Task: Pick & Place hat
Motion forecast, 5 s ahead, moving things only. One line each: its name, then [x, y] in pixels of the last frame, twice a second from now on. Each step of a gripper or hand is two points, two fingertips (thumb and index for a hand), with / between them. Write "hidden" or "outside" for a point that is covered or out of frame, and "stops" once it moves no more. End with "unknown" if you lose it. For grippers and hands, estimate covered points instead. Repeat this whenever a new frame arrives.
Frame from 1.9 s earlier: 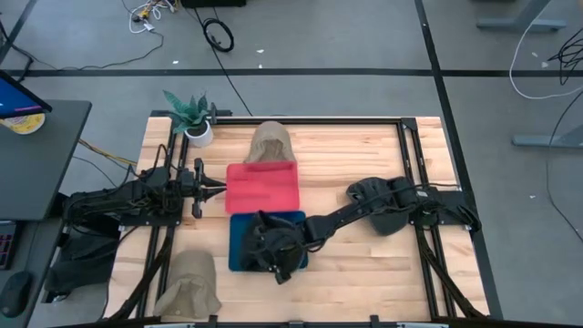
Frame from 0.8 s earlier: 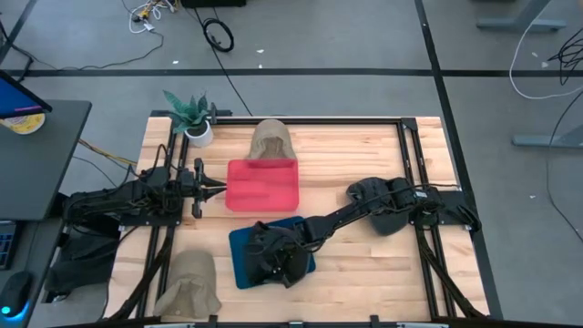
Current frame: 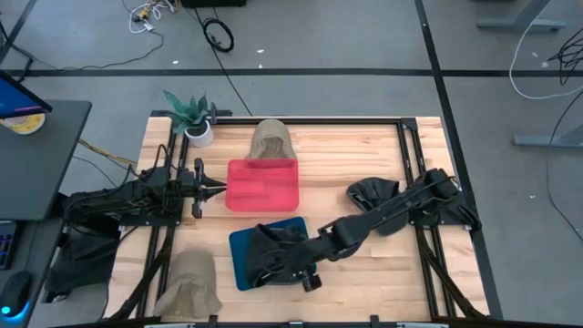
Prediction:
black cap: [379, 204] [379, 204] [379, 204] [379, 204] [379, 204] [378, 204] [362, 207] [335, 214] [309, 220] [288, 229] [277, 241]
robot's right gripper: [286, 270]/[282, 257] [315, 245]/[316, 234] [339, 246]/[343, 235] [356, 236]/[362, 227] [367, 227]/[379, 216] [374, 221]/[385, 211] [383, 218]/[384, 218] [352, 224]/[352, 223] [328, 238]/[328, 237] [310, 249]/[310, 248] [304, 256]/[304, 255]

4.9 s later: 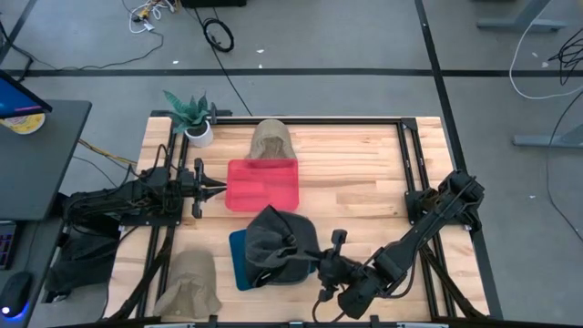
black cap: [279, 239] [272, 251] [270, 256] [270, 259] stops
robot's right gripper: [305, 253]/[305, 253] [293, 261]/[293, 261] [287, 263]/[287, 263] [289, 270]/[289, 265] [284, 281]/[283, 265] [264, 297]/[262, 283] [265, 287]/[264, 276] [264, 297]/[260, 284] [269, 258]/[269, 245] [274, 248]/[274, 235] [309, 222]/[308, 209]

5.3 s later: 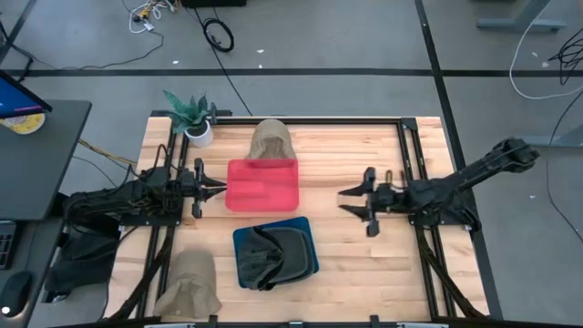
robot's left gripper: [227, 185]/[227, 188] [227, 184]/[227, 188] [225, 195]/[224, 199] [224, 193]/[223, 196] [224, 188]/[223, 190] [221, 187]/[220, 190] [225, 191]/[224, 194] [226, 201]/[226, 202] [219, 222]/[219, 222] [205, 241]/[205, 241] [188, 256]/[188, 256]
robot's right gripper: [338, 206]/[338, 194] [361, 197]/[360, 185] [369, 195]/[368, 183] [369, 190]/[368, 188] [361, 196]/[361, 196] [361, 191]/[361, 191] stops

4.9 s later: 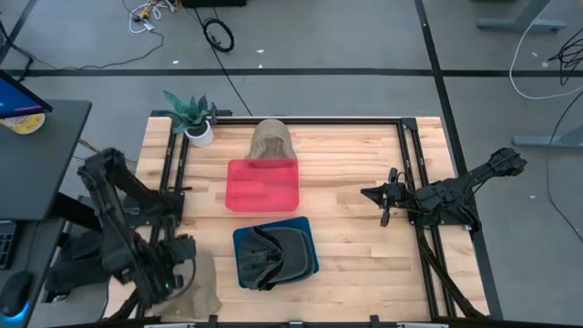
tan cap: [189, 287] [189, 287] [189, 287] [189, 287] [190, 286] [190, 283] [189, 279] [196, 264] [211, 237] [226, 211] [232, 185]
robot's left gripper: [188, 248]/[188, 248] [179, 272]/[179, 272] [182, 279]/[183, 290] [186, 279]/[185, 295] [187, 275]/[187, 290] [188, 274]/[188, 277] [186, 267]/[185, 268] [197, 258]/[197, 258] [211, 243]/[210, 243] [231, 210]/[230, 210] [238, 185]/[237, 185]

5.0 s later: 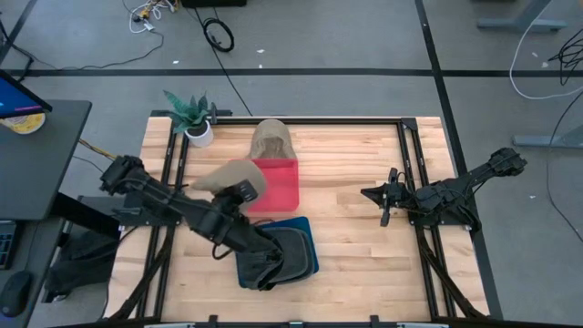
tan cap: [232, 185] [247, 182] [260, 180] [265, 183] [267, 184] [268, 184] [268, 182] [269, 183] [270, 186] stops
robot's left gripper: [238, 185]/[237, 185] [260, 180]/[260, 180] [267, 175]/[267, 176] [273, 174]/[273, 174] [276, 178]/[276, 178] [272, 177]/[272, 177] [273, 179]/[273, 179] [277, 183]/[272, 186] [274, 174]/[264, 183] [276, 145]/[270, 156] [277, 131]/[274, 142]

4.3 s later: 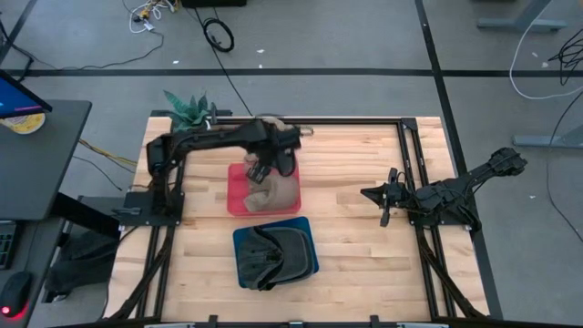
tan cap: [271, 145] [270, 144] [269, 144] [268, 143] [267, 142] [261, 131] [245, 141] [247, 168] [258, 182] [261, 183] [262, 188]
human hand: outside outside outside [254, 306]/[246, 294] [247, 313]/[243, 305] [244, 319]/[240, 306] outside outside outside outside outside
robot's left gripper: [276, 158]/[268, 168] [274, 136]/[270, 147] [279, 132]/[277, 144] [271, 127]/[270, 138] [269, 134]/[269, 134] [265, 121]/[265, 121] [256, 130]/[256, 130] [260, 164]/[260, 164] [268, 177]/[268, 177] [269, 179]/[269, 179] [271, 187]/[271, 187]

